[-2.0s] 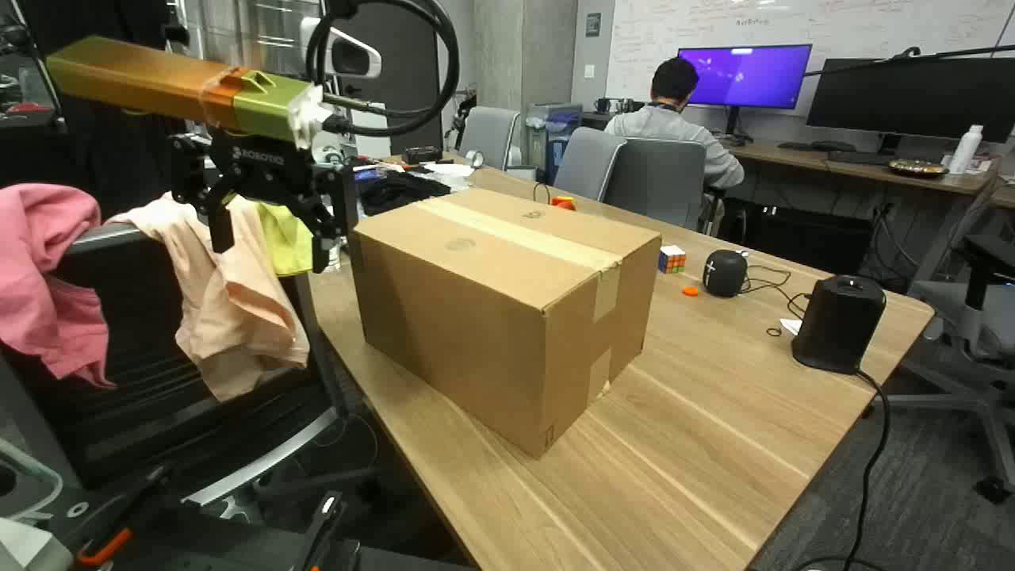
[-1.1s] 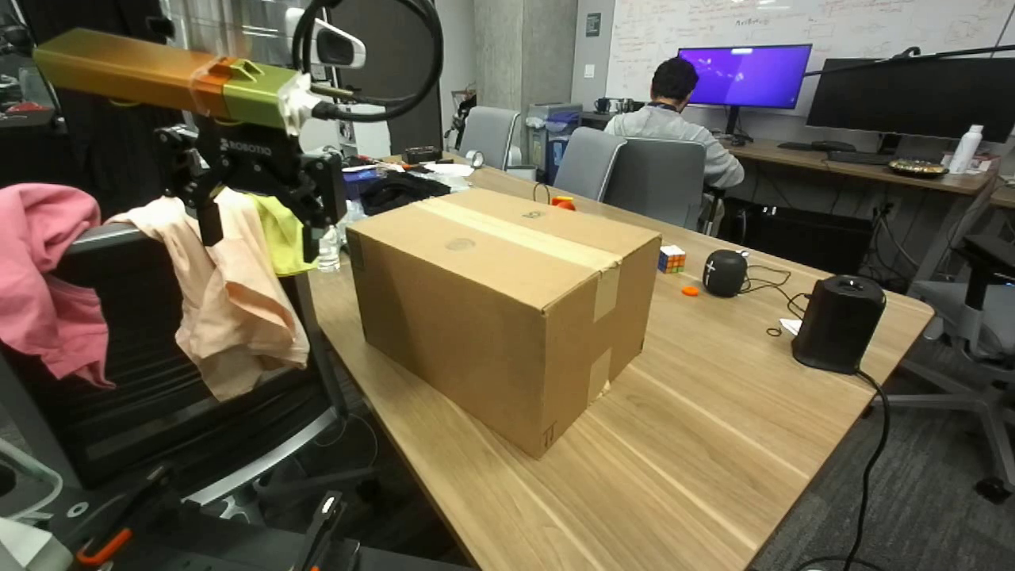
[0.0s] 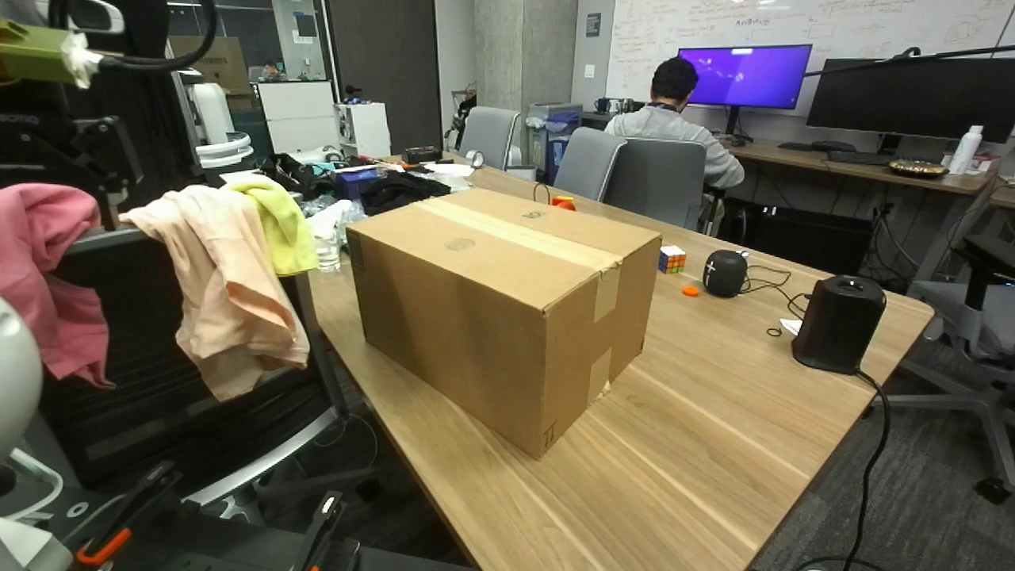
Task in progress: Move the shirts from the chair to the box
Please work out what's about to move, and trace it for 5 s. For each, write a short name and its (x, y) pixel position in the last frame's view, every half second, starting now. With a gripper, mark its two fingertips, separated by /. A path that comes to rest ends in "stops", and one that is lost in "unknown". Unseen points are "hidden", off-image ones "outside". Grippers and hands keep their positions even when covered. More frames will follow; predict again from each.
pink shirt: (43, 273) (43, 273) (43, 273) (43, 274) (43, 275) (42, 277) (41, 279) (51, 274) (53, 241) (51, 194) (127, 167)
gripper: (110, 226)/outside (21, 221)/outside outside outside outside outside outside outside (30, 198)/(20, 199) (49, 124)/(39, 124) (96, 88)/(87, 86)

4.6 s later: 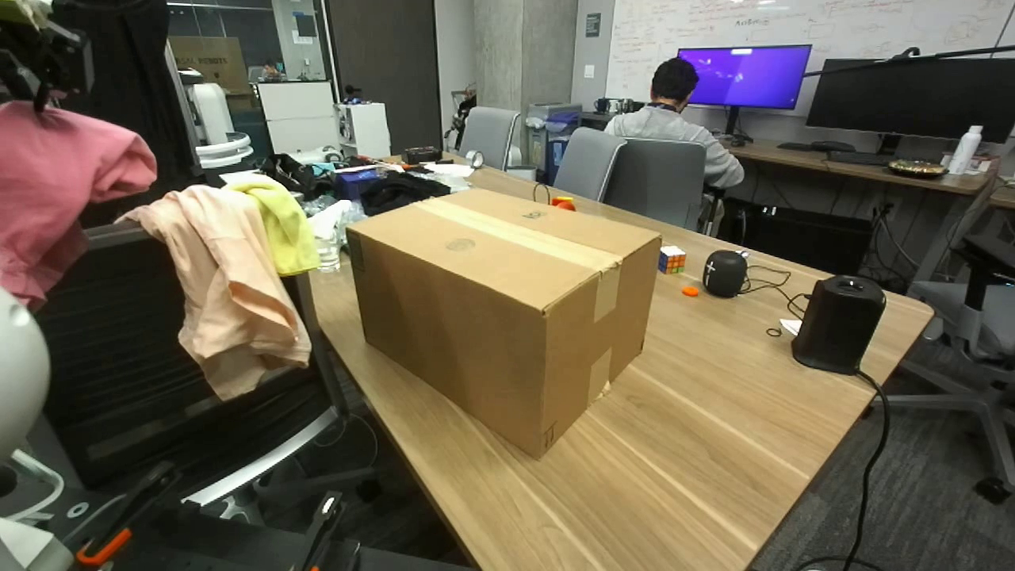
pink shirt: (51, 184) (146, 162) (260, 150) (390, 153) (468, 155) (510, 198) (514, 249) stops
gripper: (52, 111)/(43, 110) (119, 86)/(111, 85) (276, 83)/(270, 83) (399, 95)/(394, 96) (470, 94)/(466, 96) (508, 80)/(489, 88) (503, 99)/(454, 121) (395, 137)/(334, 160) (305, 159)/(231, 181) (219, 203)/(131, 222) (181, 186)/(95, 204)

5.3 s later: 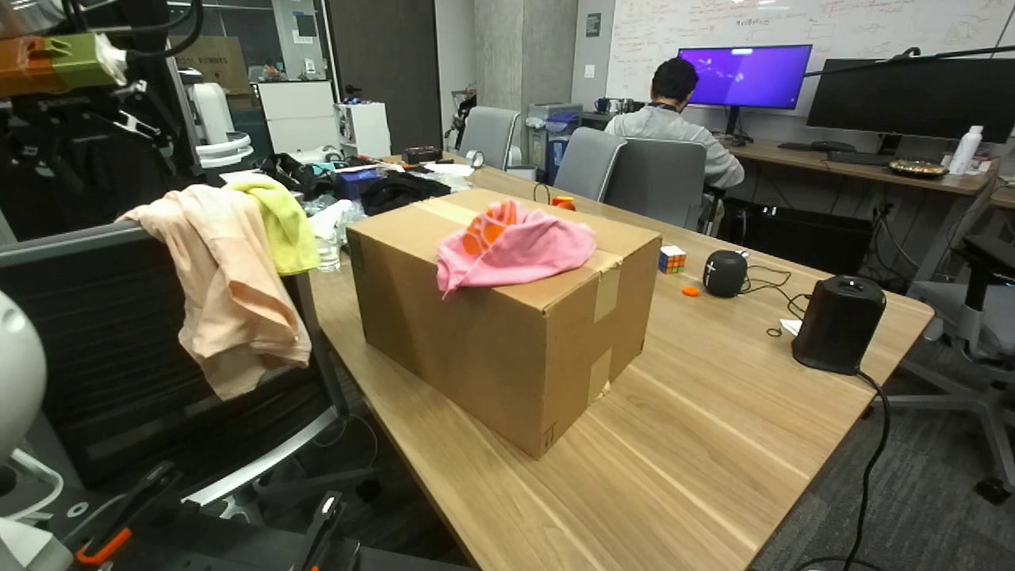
peach shirt: (227, 287) (227, 287) (227, 287) (227, 287) (227, 287) (228, 287) (229, 288) (230, 290) (225, 289) (212, 277) (203, 251)
gripper: (170, 172)/(86, 188) (137, 179)/(51, 198) (98, 199)/(10, 221) (111, 197)/(30, 219) (159, 182)/(90, 206) (183, 186)/(122, 213) (201, 186)/(149, 216) (201, 197)/(178, 210) (195, 192)/(188, 195) (189, 170)/(181, 173) (184, 141)/(175, 143)

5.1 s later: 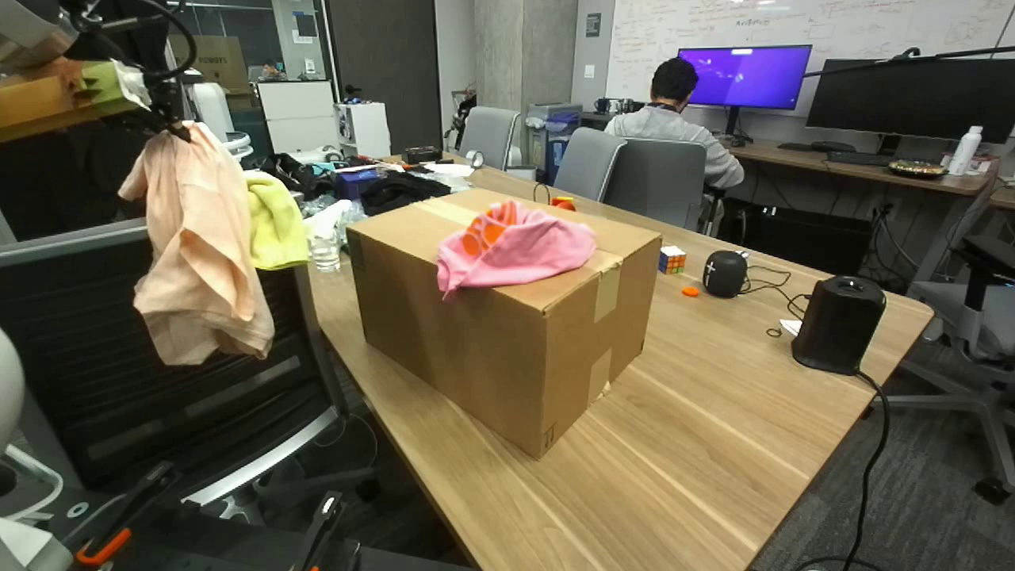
peach shirt: (201, 247) (201, 187) (249, 142) (323, 129) (363, 130) (401, 139) (422, 230) (428, 254) stops
yellow shirt: (268, 219) (271, 203) (284, 189) (276, 191) (278, 195) stops
gripper: (184, 135)/(175, 137) (191, 60)/(182, 61) (258, 11)/(249, 12) (326, 6)/(318, 7) (372, 7)/(365, 9) (410, 14)/(404, 17) (463, 21)/(442, 32) (451, 48)/(411, 74) (389, 97)/(339, 121) (333, 129)/(269, 149) (271, 162)/(195, 174)

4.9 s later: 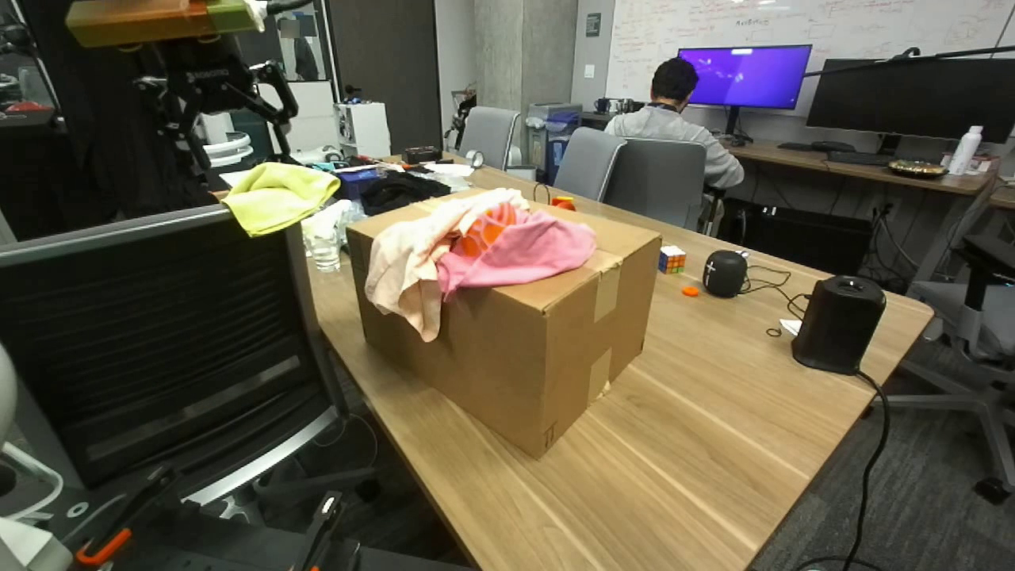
gripper: (285, 154)/(211, 168) (254, 170)/(176, 181) (255, 170)/(179, 179) (253, 173)/(180, 184) (244, 182)/(172, 195) (250, 196)/(181, 210) (266, 198)/(201, 214) (290, 188)/(231, 210) (300, 188)/(245, 213) (301, 191)/(249, 220) (317, 193)/(269, 226)

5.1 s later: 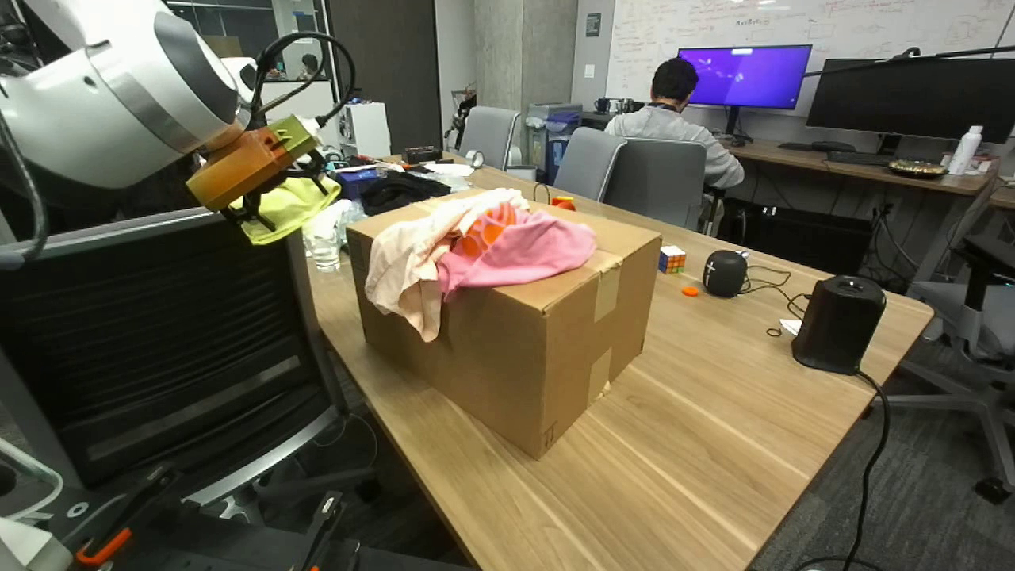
yellow shirt: (284, 205) (285, 206) (284, 205) (282, 203) (281, 201) (281, 201) (281, 201) (281, 201) (281, 200) (284, 200) (288, 168)
gripper: (319, 192)/(272, 226) (322, 195)/(276, 231) (314, 203)/(268, 241) (290, 193)/(243, 234) (266, 198)/(216, 239) (243, 200)/(192, 241) (253, 189)/(212, 232) (261, 202)/(224, 245) (253, 204)/(237, 225) (250, 212)/(249, 213) (282, 160)/(280, 162)

